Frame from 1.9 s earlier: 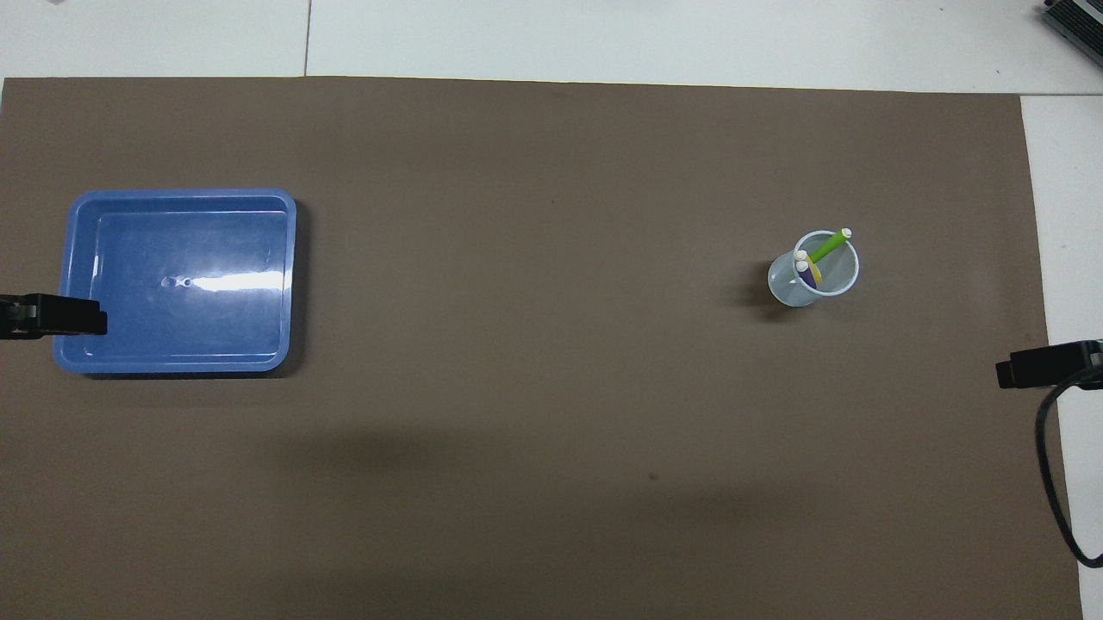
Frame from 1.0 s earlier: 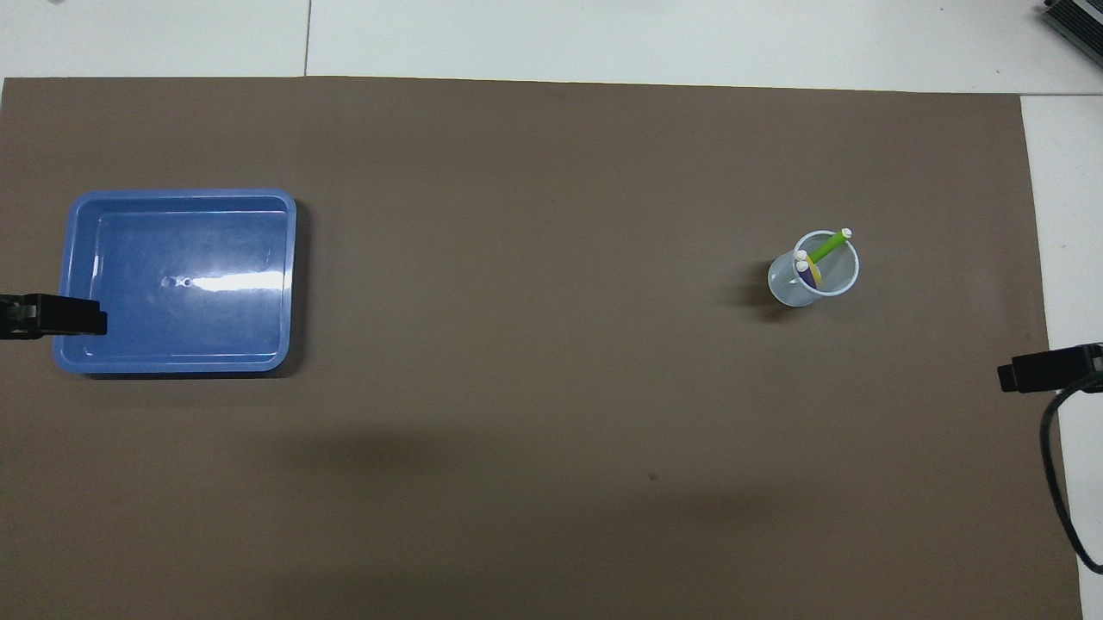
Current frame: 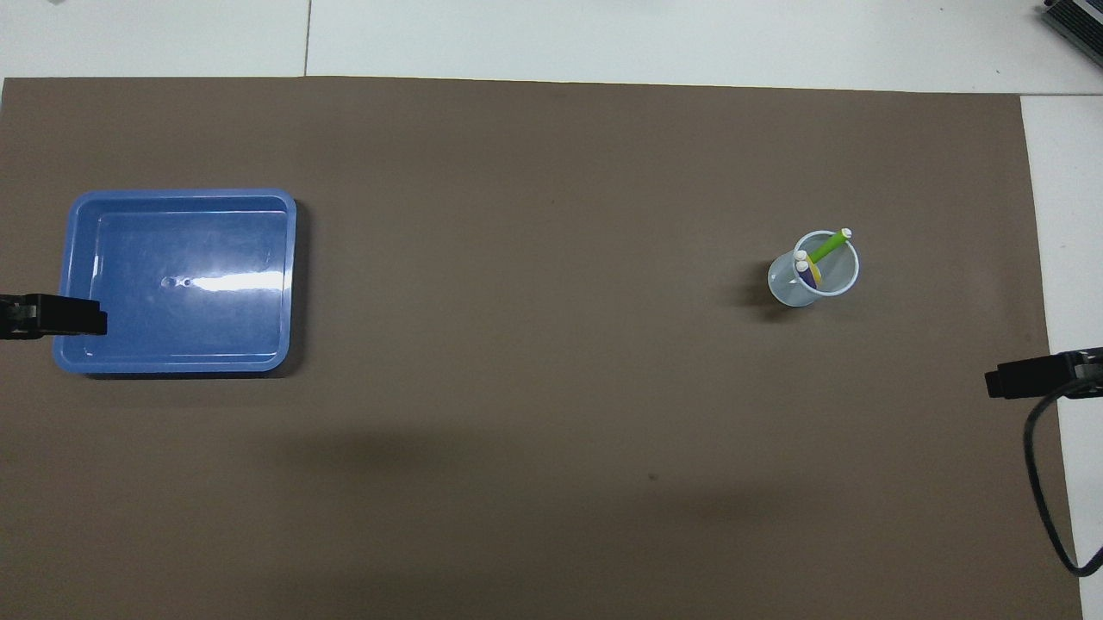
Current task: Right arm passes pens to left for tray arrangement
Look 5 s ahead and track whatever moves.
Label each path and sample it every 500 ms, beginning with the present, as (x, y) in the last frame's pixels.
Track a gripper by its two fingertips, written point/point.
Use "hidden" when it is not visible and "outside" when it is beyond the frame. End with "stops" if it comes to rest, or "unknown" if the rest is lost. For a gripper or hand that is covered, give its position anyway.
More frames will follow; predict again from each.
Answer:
robot's left gripper: (94, 322)/outside (94, 322)/outside (88, 322)/outside (87, 323)/outside (97, 327)/outside (118, 315)/(25, 319) (130, 315)/(39, 322) (106, 289)/(11, 298) (99, 303)/(1, 313) (89, 302)/outside (89, 298)/outside
robot's right gripper: (1093, 378)/(996, 385) (1003, 327)/(912, 338) (942, 286)/(859, 294) (893, 285)/(811, 284) (858, 269)/(788, 275) (843, 255)/(781, 264) (828, 257)/(779, 265) (816, 260)/(781, 266) (808, 263)/(787, 267) (811, 267)/(797, 269) (831, 254)/(817, 257)

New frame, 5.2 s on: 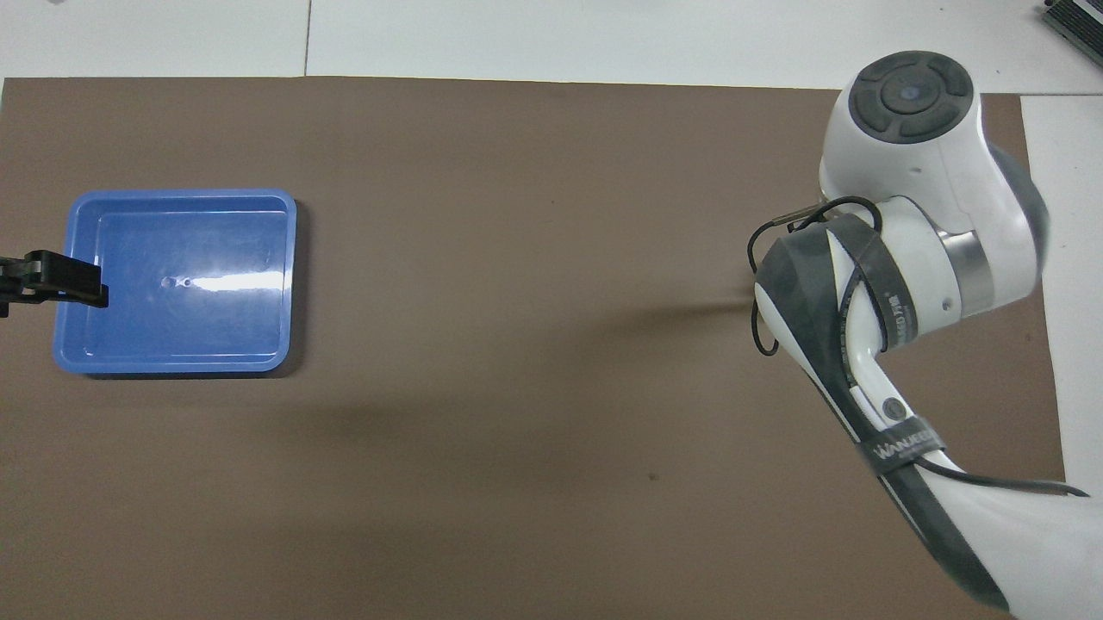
purple pen: hidden (831, 223) (730, 181) (636, 154) (562, 163) (504, 192) (462, 207) (446, 221) (444, 227) (438, 240) (431, 253)
robot's left gripper: (96, 296)/(1, 305) (127, 295)/(42, 322) (196, 287)/(135, 346) (265, 261)/(245, 343) (313, 210)/(318, 297) (376, 171)/(396, 251) (422, 181)/(443, 259) (453, 206)/(460, 232) (452, 207)/(459, 235) (453, 218)/(458, 235) (440, 239)/(442, 256)
robot's right gripper: (853, 239)/(837, 243) (848, 209)/(831, 212) (747, 166)/(732, 162) (661, 150)/(649, 138) (604, 164)/(596, 147) (542, 194)/(536, 176) (506, 210)/(501, 190) (487, 228)/(482, 209) (487, 229)/(482, 210) (486, 233)/(481, 214) (489, 259)/(473, 205)

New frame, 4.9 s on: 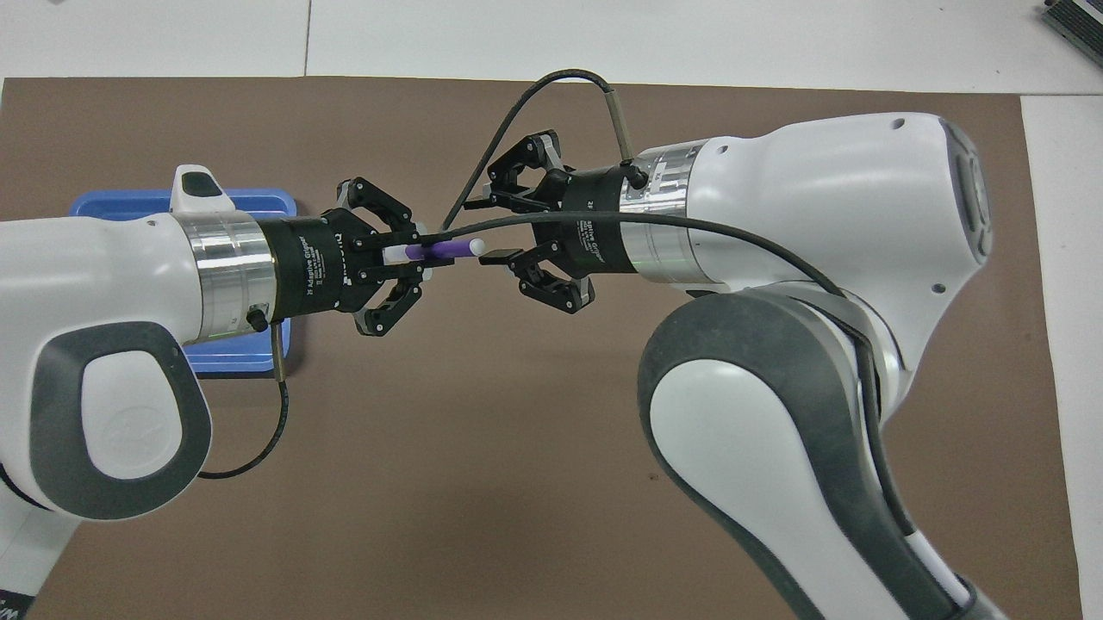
purple pen: (433, 251) (422, 267) (413, 306) (347, 346) (248, 333) (217, 312) (214, 288) (233, 280) (233, 287) stops
robot's left gripper: (442, 237)/(445, 254) (430, 253)/(429, 269) (420, 287)/(415, 300) (344, 327)/(335, 334) (258, 334)/(246, 337) (231, 311)/(219, 313) (237, 290)/(225, 291) (239, 279)/(228, 280) (240, 283)/(228, 284) (242, 288)/(231, 289) (249, 289)/(227, 291)
robot's right gripper: (486, 254)/(472, 208) (553, 300)/(507, 218) (703, 335)/(621, 308) (816, 299)/(735, 306) (823, 272)/(747, 298) (825, 256)/(757, 288) (814, 253)/(765, 284) (826, 243)/(785, 272) (825, 240)/(789, 267) (818, 242)/(787, 266) (816, 247)/(788, 268)

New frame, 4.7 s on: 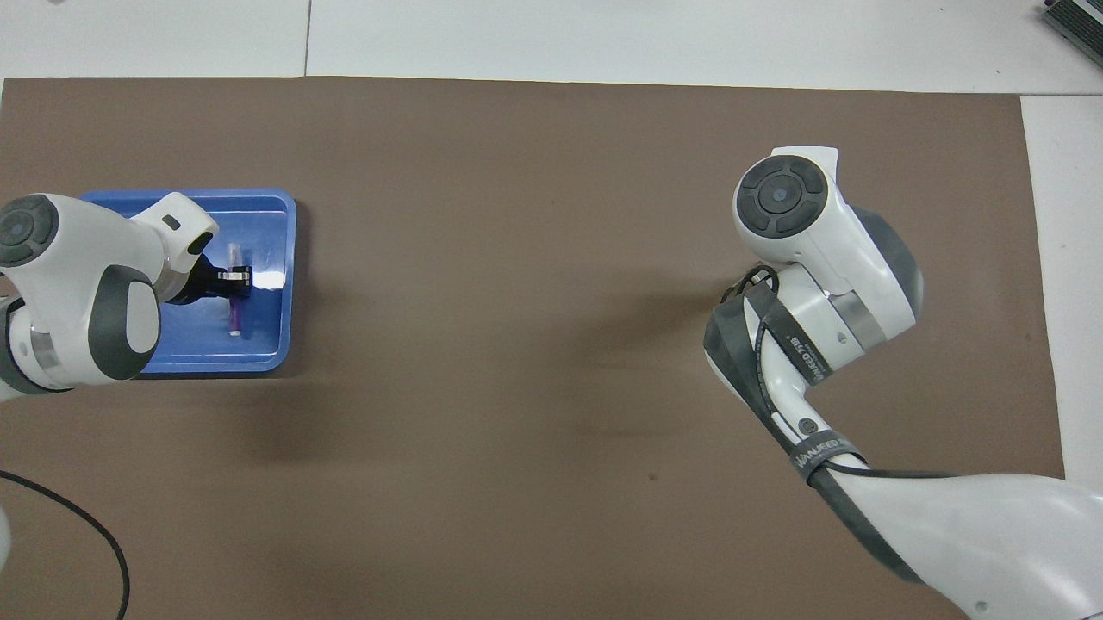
yellow pen: hidden hidden hidden hidden hidden hidden hidden (834, 252) (787, 270) (684, 265) (576, 257)
robot's left gripper: (244, 289)/(231, 290) (254, 288)/(221, 291) (258, 276)/(199, 282) (235, 236)/(172, 242) (200, 180)/(133, 187) (152, 143)/(74, 145) (108, 157)/(18, 157) (108, 222)/(17, 222) (121, 281)/(32, 281) (107, 332)/(12, 329) (149, 310)/(64, 334)
robot's right gripper: (818, 245)/(788, 268) (815, 250)/(790, 268) (814, 250)/(794, 266) (814, 249)/(795, 263) (809, 252)/(799, 260) (810, 251)/(800, 258) (821, 233)/(809, 241) (857, 222)/(843, 230) (816, 246)/(801, 250) (713, 248)/(698, 243) (618, 239)/(606, 228)

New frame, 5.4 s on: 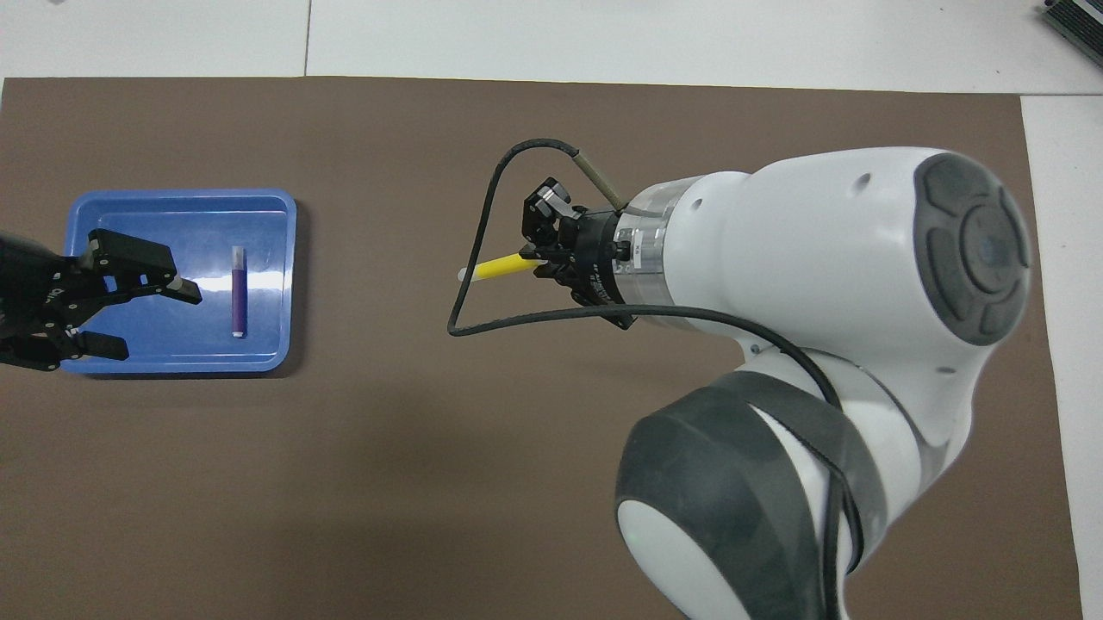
yellow pen: (505, 265) (465, 286) (420, 317) (399, 331) (391, 353) (383, 352) (383, 348) (379, 346) (364, 343) (342, 340) (302, 335)
robot's left gripper: (191, 294)/(122, 346) (228, 275)/(183, 356) (267, 237)/(245, 327) (326, 251)/(312, 338) (364, 280)/(349, 357) (371, 312)/(359, 369) (373, 335)/(369, 353) (372, 334)/(368, 352) (355, 327)/(352, 346) (339, 327)/(335, 345) (281, 316)/(277, 333)
robot's right gripper: (541, 264)/(531, 250) (505, 287)/(498, 271) (461, 320)/(457, 302) (437, 337)/(435, 318) (423, 361)/(421, 343) (416, 360)/(414, 342) (414, 357)/(412, 339) (414, 356)/(412, 338) (401, 351)/(399, 333) (387, 353)/(385, 335) (416, 382)/(409, 297)

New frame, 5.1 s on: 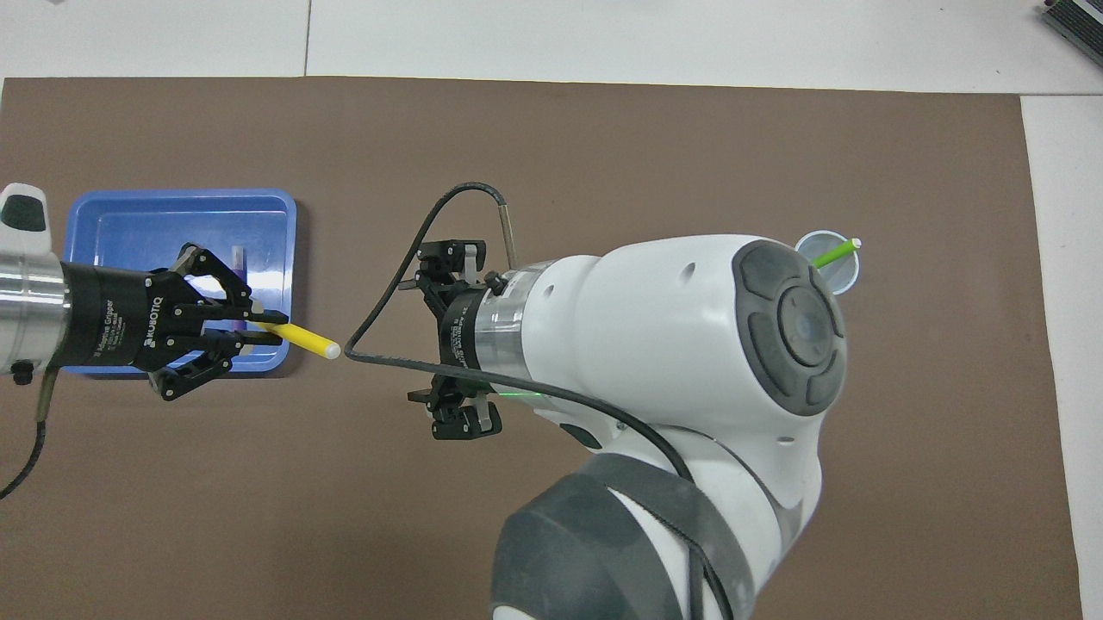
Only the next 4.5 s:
yellow pen: (295, 334) (241, 351) (168, 334) (124, 305) (126, 297) (137, 303) (159, 301) (173, 300) stops
robot's left gripper: (278, 317)/(274, 334) (228, 328)/(218, 339) (167, 322)/(154, 325) (127, 293)/(113, 292) (128, 289)/(115, 285) (139, 293)/(127, 292) (163, 291)/(152, 290) (173, 291)/(161, 291) (179, 290)/(168, 290) (182, 290)/(168, 290)
robot's right gripper: (419, 389)/(410, 291) (467, 416)/(432, 323) (529, 416)/(466, 343) (636, 354)/(563, 298) (764, 296)/(683, 276) (873, 249)/(812, 275) (896, 255)/(863, 293) (893, 245)/(871, 283) (869, 224)/(858, 264) (846, 225)/(842, 263)

